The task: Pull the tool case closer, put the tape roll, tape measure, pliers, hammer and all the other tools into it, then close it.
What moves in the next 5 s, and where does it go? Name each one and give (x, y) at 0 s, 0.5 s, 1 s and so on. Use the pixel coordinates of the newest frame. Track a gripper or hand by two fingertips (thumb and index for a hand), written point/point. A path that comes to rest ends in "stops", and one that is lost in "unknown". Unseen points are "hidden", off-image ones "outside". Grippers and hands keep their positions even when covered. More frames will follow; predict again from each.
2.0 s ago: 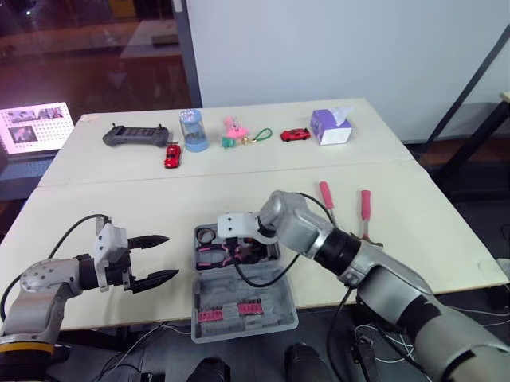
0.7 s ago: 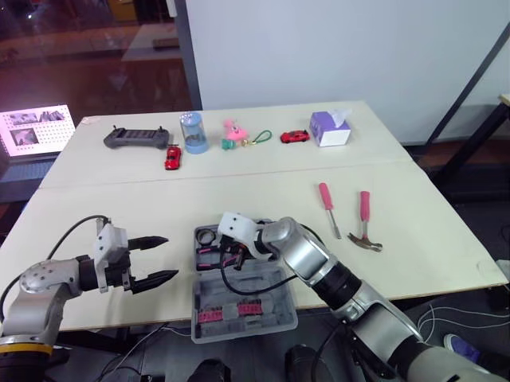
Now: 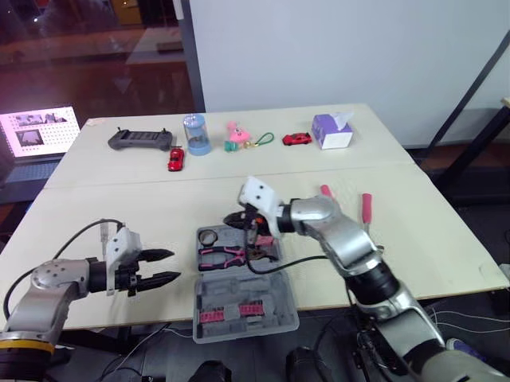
grey tool case: (245, 281) (247, 279) (250, 277) (249, 265) (248, 254) (247, 247) stops
pink tape measure: (263, 236) (265, 233) (268, 233) (270, 227) (270, 218) (269, 213) (268, 211) (268, 209) (264, 208) (271, 208) (269, 208)
pink and black pliers: (236, 257) (239, 256) (241, 254) (243, 245) (244, 235) (244, 228) (243, 227) (243, 225) (238, 225) (245, 224) (243, 224)
black tape roll: (208, 237) (212, 236) (215, 235) (219, 225) (220, 216) (221, 210) (220, 209) (220, 208) (214, 208) (222, 208) (220, 208)
clear tester screwdriver: (104, 240) (109, 236) (114, 234) (118, 232) (118, 232) (118, 232) (117, 232) (116, 232) (110, 236) (119, 232) (116, 233)
left gripper: (175, 253)/(181, 274) (191, 279)/(191, 283) (207, 274)/(206, 276) (212, 259)/(211, 260) (213, 247)/(212, 248) (214, 240)/(212, 241) (214, 238)/(212, 240) (214, 237)/(213, 238) (190, 235)/(190, 237) (71, 263)/(92, 288) (56, 269)/(80, 290)
right gripper: (223, 219)/(224, 221) (279, 254)/(279, 257) (282, 257)/(282, 261) (280, 251)/(280, 253) (278, 241)/(278, 243) (277, 234)/(277, 236) (277, 232)/(277, 234) (277, 230)/(277, 232) (302, 229)/(302, 232) (372, 221)/(353, 248) (381, 239)/(362, 265)
human hand: outside outside (24, 162)/(29, 159) (32, 163)/(38, 159) (33, 164)/(39, 159) (32, 164)/(39, 159) (31, 164)/(38, 160) (30, 165)/(37, 161) (18, 168)/(25, 165) (32, 164)/(39, 160) (29, 166)/(35, 162)

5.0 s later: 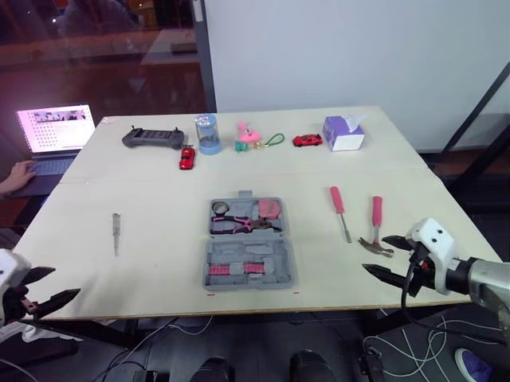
clear tester screwdriver: (116, 233) (116, 233) (117, 233) (124, 231) (136, 234) (145, 247) (154, 259) (161, 269) (161, 267) stops
left gripper: (56, 269)/(80, 290) (83, 249)/(109, 258) (108, 233)/(130, 233) (121, 231)/(128, 232) (135, 232)/(141, 234) (145, 245)/(149, 247) (155, 257)/(157, 260) (162, 266)/(163, 269) (160, 262)/(162, 264) (159, 258)/(162, 259) (157, 254)/(161, 254)
right gripper: (381, 239)/(362, 265) (328, 224)/(310, 251) (286, 211)/(269, 239) (294, 210)/(275, 238) (302, 215)/(284, 243) (303, 218)/(286, 245) (304, 220)/(287, 248) (305, 222)/(288, 250) (304, 220)/(286, 249) (302, 218)/(284, 247) (301, 216)/(281, 246)

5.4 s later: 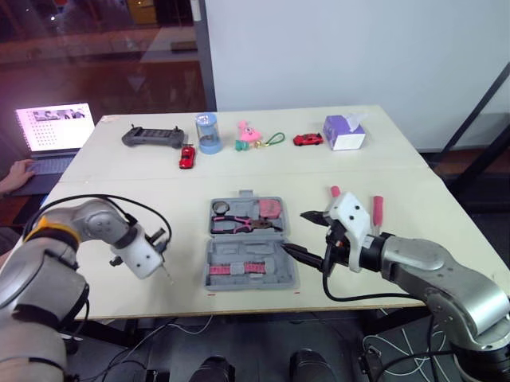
clear tester screwdriver: (162, 261) (163, 247) (162, 259) (164, 257) (167, 255) (168, 254) (168, 254) (172, 254) (174, 230) (206, 236) (230, 239)
left gripper: (155, 251)/(160, 250) (168, 244)/(169, 247) (165, 255)/(167, 258) (161, 254)/(174, 259) (157, 254)/(181, 259) (159, 253)/(185, 257) (164, 248)/(185, 252) (170, 249)/(181, 252) (178, 227)/(181, 230) (207, 234)/(208, 237) (232, 236)/(231, 239)
right gripper: (300, 215)/(280, 244) (297, 220)/(280, 251) (297, 221)/(280, 253) (301, 220)/(285, 251) (305, 218)/(290, 249) (309, 219)/(293, 248) (309, 217)/(292, 246) (309, 213)/(291, 243) (310, 216)/(293, 246) (306, 222)/(291, 253) (305, 225)/(290, 257)
human hand: (27, 164)/(33, 160) (16, 173)/(21, 166) outside outside outside outside outside outside outside outside outside

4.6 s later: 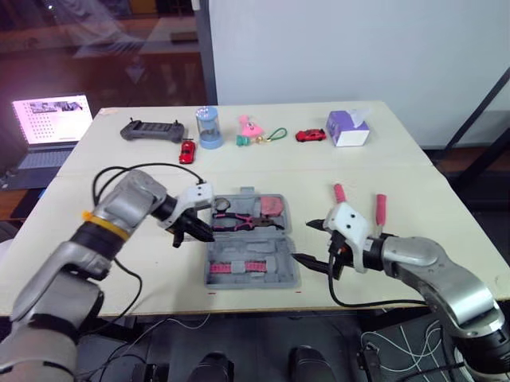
clear tester screwdriver: (214, 240) (235, 239) (239, 244) (241, 242) (241, 241) (240, 241) (238, 243) (237, 244) (237, 244) (237, 244) (235, 238)
left gripper: (214, 238)/(214, 241) (236, 236)/(235, 239) (241, 242)/(240, 245) (245, 240)/(243, 244) (244, 239)/(242, 243) (243, 238)/(242, 243) (243, 235)/(241, 245) (240, 229)/(237, 244) (239, 235)/(237, 253) (237, 239)/(236, 254) (235, 235)/(235, 243)
right gripper: (305, 224)/(291, 255) (305, 226)/(290, 257) (305, 227)/(291, 259) (304, 228)/(289, 260) (303, 229)/(289, 261) (303, 230)/(288, 261) stops

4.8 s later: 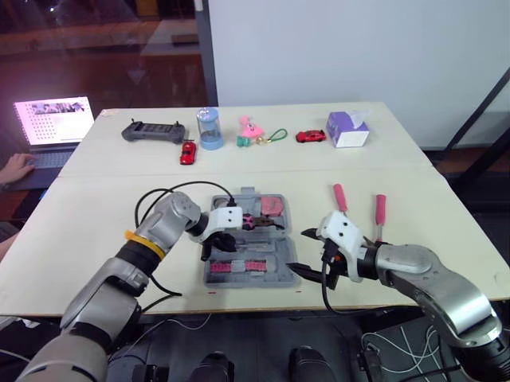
clear tester screwdriver: (237, 244) (232, 229) (187, 246) (160, 258) (163, 260) (168, 257) (167, 259) (165, 250) (186, 227) (227, 233) (236, 237)
left gripper: (236, 240)/(236, 251) (234, 227)/(233, 231) (189, 244)/(191, 248) (162, 255)/(167, 258) (160, 255)/(170, 257) (159, 251)/(176, 252) (163, 252)/(174, 253) (167, 244)/(173, 246) (191, 222)/(193, 225) (229, 232)/(228, 235) (239, 237)/(238, 241)
right gripper: (300, 232)/(285, 264) (300, 232)/(285, 264) (298, 230)/(283, 263) (296, 228)/(281, 261) (294, 226)/(281, 259) (295, 224)/(282, 258) (294, 223)/(282, 257) (295, 221)/(283, 255) (297, 221)/(285, 254) stops
human hand: (26, 159)/(34, 156) (23, 160)/(31, 158) (28, 161)/(36, 158) (31, 162)/(39, 159) (33, 163)/(41, 160) (42, 160)/(50, 157) (38, 162)/(46, 159) (38, 161)/(46, 158) (33, 159)/(41, 156) (26, 162)/(34, 159) (22, 160)/(30, 157)

